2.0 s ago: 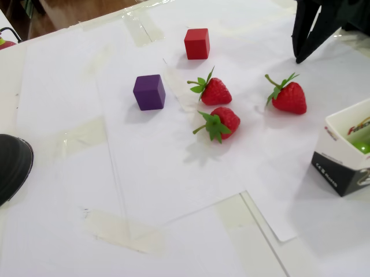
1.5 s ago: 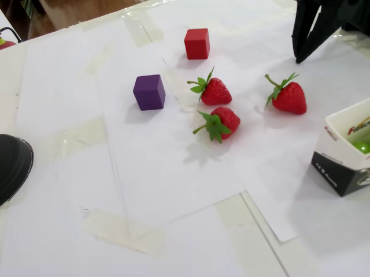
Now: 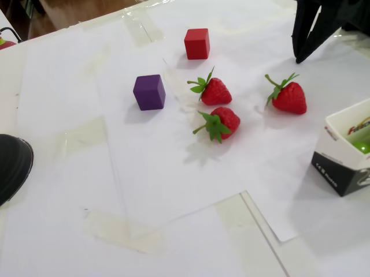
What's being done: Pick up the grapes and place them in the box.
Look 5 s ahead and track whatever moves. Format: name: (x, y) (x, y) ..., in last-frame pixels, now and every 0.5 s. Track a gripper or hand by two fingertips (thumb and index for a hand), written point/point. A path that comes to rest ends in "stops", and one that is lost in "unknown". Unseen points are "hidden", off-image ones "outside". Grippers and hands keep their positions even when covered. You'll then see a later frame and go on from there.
green grape: (361, 150) (361, 150) (361, 150) hidden hidden hidden hidden hidden (367, 143) (365, 146) (365, 147)
white and black cardboard box: (347, 148) (347, 148) (347, 148) hidden hidden hidden hidden hidden (349, 140) (348, 146) (348, 147)
human hand: outside outside outside outside outside outside outside outside (365, 127)/(295, 147) outside (209, 63)/(191, 62)

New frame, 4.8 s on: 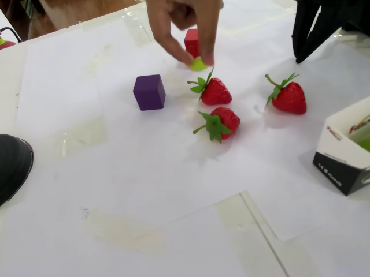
green grape: (199, 63) (207, 77) (208, 77) (208, 77) (208, 77) (208, 77) (208, 77) (208, 77) (208, 77) (213, 77) (265, 50)
black robot gripper: (296, 58)/(298, 62) (296, 58)/(298, 62) (296, 58)/(298, 62) (288, 27)/(290, 31) (273, 6)/(276, 10) (232, 27)/(235, 31) (205, 47)/(212, 55) (202, 63)/(216, 74) (201, 73)/(216, 82) (208, 76)/(219, 84) (258, 49)/(269, 56)

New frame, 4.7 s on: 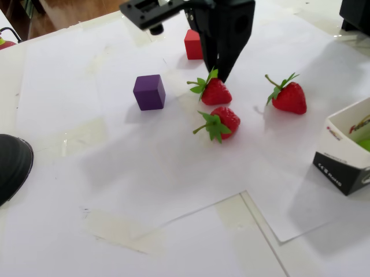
green grape: (215, 77) (298, 32) (348, 5) hidden hidden hidden hidden hidden hidden hidden hidden
black robot gripper: (212, 77)/(221, 84) (290, 31)/(301, 38) (336, 4)/(349, 10) outside outside outside (310, 23)/(313, 28) (305, 49)/(307, 53) (304, 56)/(306, 61) stops

